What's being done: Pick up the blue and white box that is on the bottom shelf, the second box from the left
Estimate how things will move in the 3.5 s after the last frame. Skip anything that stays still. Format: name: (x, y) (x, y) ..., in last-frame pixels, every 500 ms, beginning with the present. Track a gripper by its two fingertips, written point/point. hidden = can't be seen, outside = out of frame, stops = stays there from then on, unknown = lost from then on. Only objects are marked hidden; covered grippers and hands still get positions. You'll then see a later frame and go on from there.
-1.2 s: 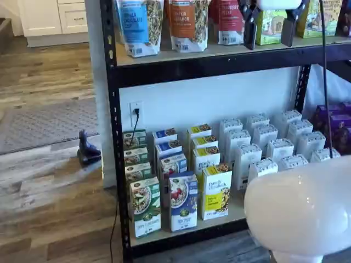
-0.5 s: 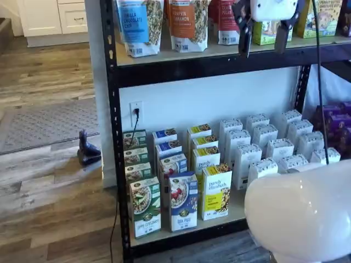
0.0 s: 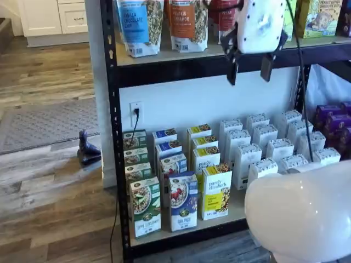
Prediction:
robot gripper: (232, 84)/(266, 81) (223, 114)/(255, 108) (210, 141)/(239, 137) (202, 159)/(230, 153) (195, 167)/(222, 161) (183, 172)/(209, 167) (179, 179)/(203, 173) (177, 184)/(200, 178)

